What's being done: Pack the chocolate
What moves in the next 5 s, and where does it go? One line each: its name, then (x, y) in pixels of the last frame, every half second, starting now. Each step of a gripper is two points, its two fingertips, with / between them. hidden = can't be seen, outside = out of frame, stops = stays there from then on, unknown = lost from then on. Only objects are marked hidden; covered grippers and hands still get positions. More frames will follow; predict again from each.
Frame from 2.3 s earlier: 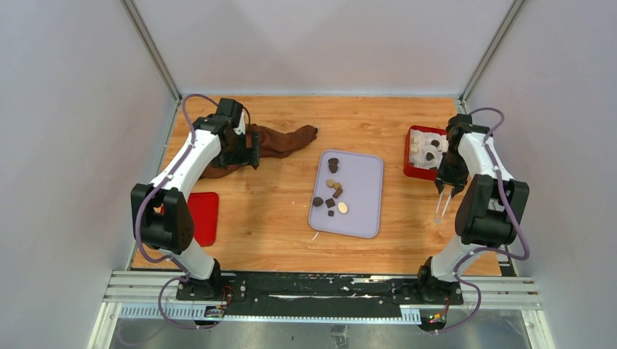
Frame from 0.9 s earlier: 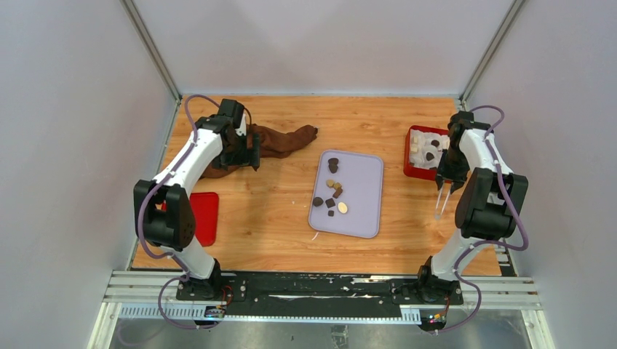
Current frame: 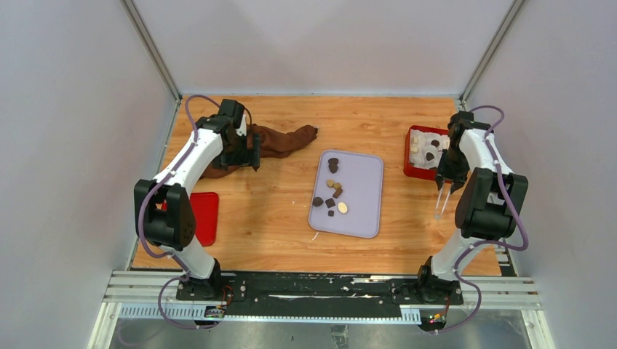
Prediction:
red box lid: (191, 219) (191, 219) (191, 219) (191, 219) (191, 219) (191, 219) (192, 218) (197, 214) (231, 189) (302, 147) (310, 141)
metal tongs: (444, 195) (445, 192) (427, 210) (408, 226) (400, 227) stops
robot's left gripper: (228, 170)/(255, 168) (228, 170)/(255, 168) (228, 168)/(255, 167) (226, 170)/(254, 168) (209, 188)/(238, 183) (187, 203)/(215, 196) (210, 214)/(223, 211) (221, 212)/(221, 212) (259, 171)/(259, 171) (315, 144)/(315, 144) (321, 139)/(321, 139)
robot's right gripper: (442, 189)/(452, 192) (443, 187)/(452, 190) (434, 176)/(442, 179) (404, 228)/(409, 231) (394, 220)/(414, 231) (401, 202)/(421, 211) (399, 201)/(420, 210) (400, 201)/(420, 209) (395, 179)/(415, 187) (364, 142)/(376, 149) (360, 127)/(369, 132)

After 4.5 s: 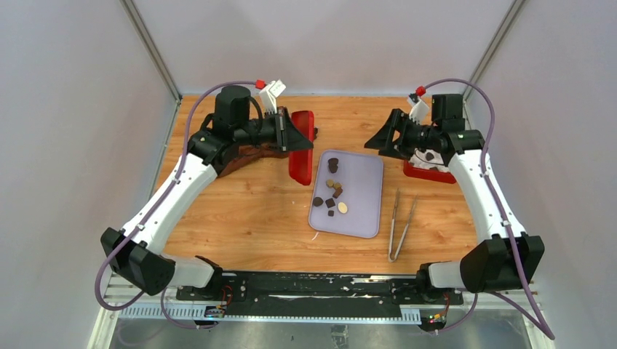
red box lid: (302, 148) (309, 141) (307, 143) (301, 148) (298, 147) (323, 140) (360, 130) (421, 111) (450, 106) (448, 118) (446, 131)
robot's left gripper: (313, 144)/(313, 144) (321, 139)/(321, 139) (319, 152)/(319, 152) (316, 158)/(316, 158) (316, 162)/(316, 162) (304, 149)/(322, 169) (299, 131)/(320, 154) (323, 131)/(344, 138) (326, 131)/(343, 121) (310, 133)/(327, 122) (310, 133)/(328, 123)
robot's right gripper: (365, 145)/(378, 152) (359, 130)/(368, 134) (340, 104)/(360, 110) (317, 137)/(338, 141) (312, 143)/(316, 144) (318, 148)/(321, 149) (375, 128)/(378, 129) (438, 112)/(441, 111) (434, 116)/(436, 114) (430, 127)/(432, 125) (428, 142)/(430, 140)

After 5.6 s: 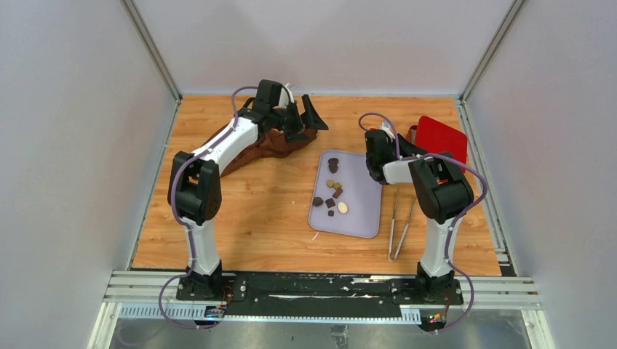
red box lid: (441, 144) (441, 144) (435, 145) (425, 143) (425, 144) (425, 145) (425, 145) (425, 145) (425, 145) (422, 145) (417, 146)
red chocolate box: (434, 153) (434, 153) (429, 154) (420, 153) stops
robot's left gripper: (310, 138)/(327, 128) (308, 137)/(326, 127) (308, 139)/(325, 128) (306, 141)/(323, 131) (303, 140)/(321, 129) (319, 117)/(337, 108) (361, 141)/(380, 134) (380, 139)/(396, 131) (384, 137)/(400, 127) (384, 141)/(398, 131) (387, 144)/(398, 136)
robot's right gripper: (425, 153)/(427, 151) (424, 152)/(426, 151) (417, 155)/(420, 153) (399, 154)/(404, 150) (387, 157)/(394, 151) (423, 134)/(438, 134) (457, 154)/(472, 165) (448, 151)/(460, 165) (445, 141)/(456, 155) (441, 136)/(451, 150) (438, 134)/(446, 144)

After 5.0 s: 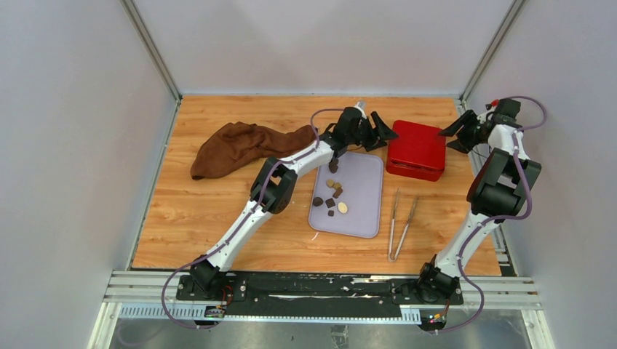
robot's left gripper: (387, 144)/(398, 137) (386, 149)/(393, 145) (387, 151)/(393, 147) (389, 151)/(395, 147) (389, 151)/(396, 148) (389, 153)/(395, 150) (386, 158)/(393, 154) (387, 157)/(392, 155) (386, 161)/(389, 159) (382, 160)/(389, 158) (379, 169)/(386, 168)
robot's right gripper: (438, 134)/(446, 144) (439, 139)/(447, 148) (445, 143)/(452, 150) (443, 123)/(447, 127) (438, 125)/(442, 127) (438, 126)/(440, 128) (436, 133)/(437, 133) (436, 135)/(436, 135) (436, 136)/(436, 136) (438, 136)/(438, 136) (430, 125)/(430, 125)

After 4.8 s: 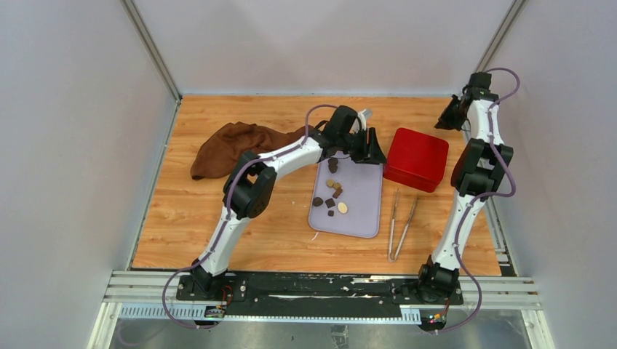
red box lid: (417, 154) (417, 154) (417, 157) (417, 159) (417, 161) (417, 161) (418, 161) (420, 162) (422, 163) (425, 165) (427, 166)
red chocolate box: (415, 161) (415, 161) (415, 163) (415, 166) (415, 168) (415, 168) (416, 168) (418, 169) (420, 170) (423, 171) (425, 172)
robot's left gripper: (379, 163)/(387, 162) (379, 170)/(386, 169) (378, 170)/(387, 169) (378, 170)/(393, 169) (378, 175)/(396, 172) (383, 177)/(395, 173) (384, 179)/(396, 174) (388, 177)/(395, 175) stops
robot's right gripper: (435, 127)/(435, 127) (417, 132)/(417, 132) (414, 138)/(414, 138) (441, 128)/(448, 134) (445, 144)/(454, 153) (441, 146)/(449, 153) (441, 148)/(445, 152) (442, 148)/(444, 150) (443, 149)/(446, 151) (444, 148)/(455, 158) (446, 150)/(463, 164)

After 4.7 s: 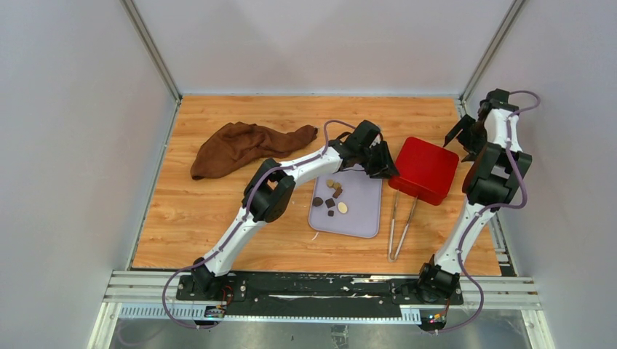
robot's left gripper: (391, 178)/(399, 175) (392, 179)/(399, 176) (394, 179)/(400, 177) (397, 183)/(403, 181) (389, 187)/(400, 186) (396, 172)/(411, 170) (400, 169)/(409, 168) (399, 174)/(404, 173) (393, 184)/(398, 184) (391, 186)/(396, 185) (384, 169)/(390, 168)
robot's right gripper: (445, 147)/(461, 160) (443, 158)/(460, 173) (442, 168)/(455, 182) (451, 175)/(458, 182) (449, 173)/(463, 187) (444, 169)/(458, 185) (446, 173)/(455, 185) (449, 175)/(455, 183) (448, 175)/(461, 190) (441, 123)/(458, 132) (417, 129)/(432, 137)

